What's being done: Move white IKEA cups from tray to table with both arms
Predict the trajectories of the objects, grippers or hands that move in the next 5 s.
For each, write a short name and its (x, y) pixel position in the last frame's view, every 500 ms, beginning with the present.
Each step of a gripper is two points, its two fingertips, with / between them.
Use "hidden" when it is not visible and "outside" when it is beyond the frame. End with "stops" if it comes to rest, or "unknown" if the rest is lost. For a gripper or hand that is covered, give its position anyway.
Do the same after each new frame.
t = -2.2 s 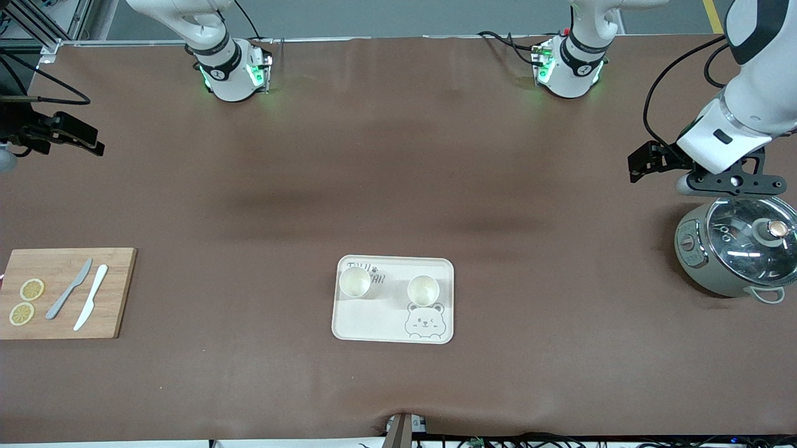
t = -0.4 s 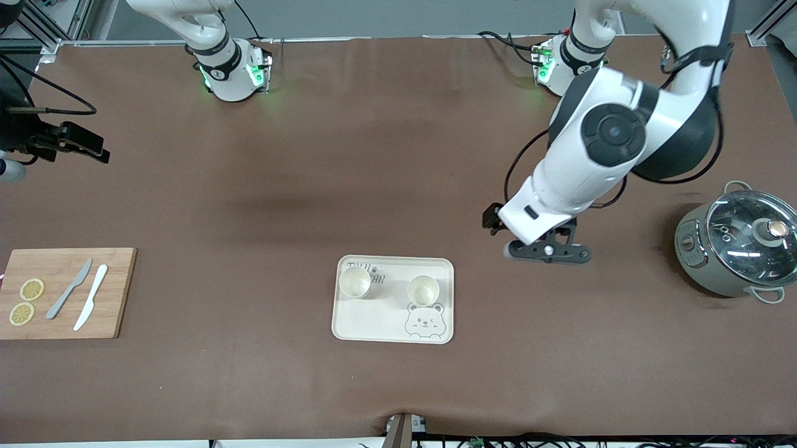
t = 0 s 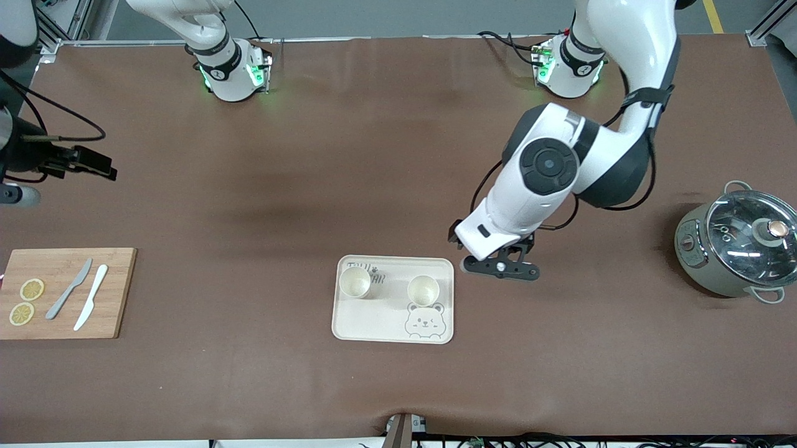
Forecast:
robot's left gripper: (459, 246)/(501, 252) (434, 261)/(473, 268) (426, 274)/(464, 282) (420, 290)/(457, 298) (423, 297)/(459, 303) (420, 293)/(455, 300) (420, 294)/(454, 301) (417, 295)/(451, 301) (422, 297)/(441, 300) (433, 299)/(434, 299) (443, 307)/(445, 307)
robot's right gripper: (67, 175)/(114, 176) (78, 198)/(124, 201) (80, 205)/(124, 209) (90, 205)/(133, 209) (113, 201)/(152, 210) (148, 208)/(182, 225) (174, 210)/(206, 231) (199, 216)/(227, 241) (236, 217)/(261, 245) (258, 224)/(280, 253) (284, 234)/(302, 265)

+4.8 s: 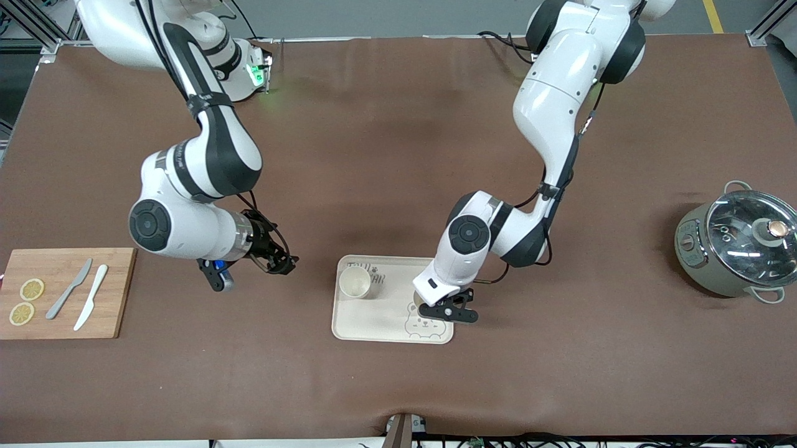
white cup: (428, 294) (445, 297) (481, 275) (510, 252) (544, 247) (561, 237) (562, 227) (574, 221) (579, 219) (581, 222) (587, 229)
white cup: (355, 283) (355, 283) (355, 283) (355, 283) (355, 283) (355, 283) (355, 284) (354, 286) (352, 287) (340, 285) (314, 278)
robot's left gripper: (438, 303)/(439, 303) (456, 305)/(457, 305) (492, 280)/(493, 280) (519, 257)/(520, 257) (554, 254)/(555, 255) (573, 245)/(575, 246) (565, 230)/(566, 230) (585, 222)/(586, 223) (589, 225)/(590, 225) (588, 228)/(589, 229) (597, 237)/(598, 237)
robot's right gripper: (274, 228)/(295, 258) (288, 238)/(305, 270) (313, 246)/(325, 279) (336, 247)/(348, 279) (337, 252)/(348, 283) (341, 255)/(352, 286) (346, 261)/(354, 283) (350, 273)/(351, 274) (350, 278)/(350, 279) (338, 272)/(338, 273) (306, 265)/(306, 266)

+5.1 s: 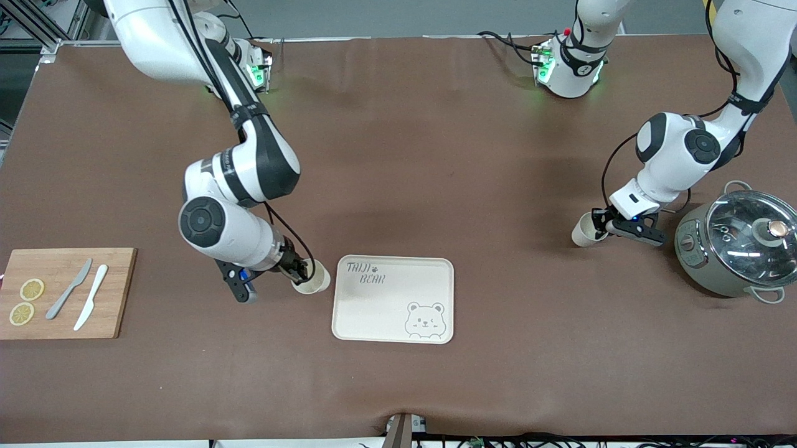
white cup: (311, 277) (274, 276) (249, 272) (233, 268) (215, 267) (197, 268) (185, 261) (173, 255) stops
robot's left gripper: (597, 237)/(598, 238) (596, 239)/(598, 239) (595, 241)/(597, 242) (596, 243)/(601, 245) (597, 246)/(612, 252) (592, 244)/(618, 251) (596, 239)/(627, 247) (600, 238)/(636, 246) (614, 233)/(655, 240) (636, 228)/(683, 234) (648, 215)/(698, 221)
robot's right gripper: (303, 264)/(303, 265) (265, 265)/(265, 266) (239, 263)/(239, 263) (215, 259)/(216, 259) (204, 259)/(204, 259) (184, 263)/(185, 263) (160, 256)/(160, 256) (154, 249)/(155, 250) (136, 242)/(157, 246) (91, 250)/(127, 255) (54, 255)/(98, 258)

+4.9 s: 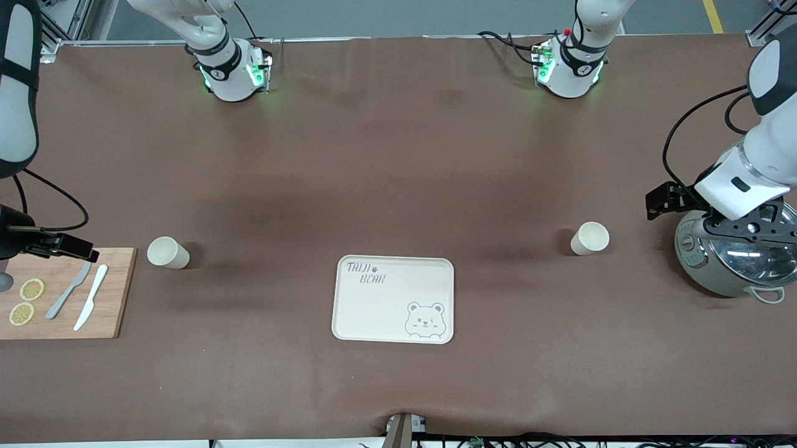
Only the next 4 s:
robot's left gripper: (649, 216)/(699, 222) (622, 206)/(674, 211) (634, 196)/(687, 201) (628, 180)/(679, 186) (632, 178)/(681, 183) (643, 186)/(694, 190) (648, 190)/(698, 193) (648, 179)/(701, 182) unknown
robot's right gripper: (53, 254)/(96, 258) (60, 240)/(107, 239) (43, 198)/(92, 197) (46, 176)/(94, 178) (43, 173)/(92, 175) stops

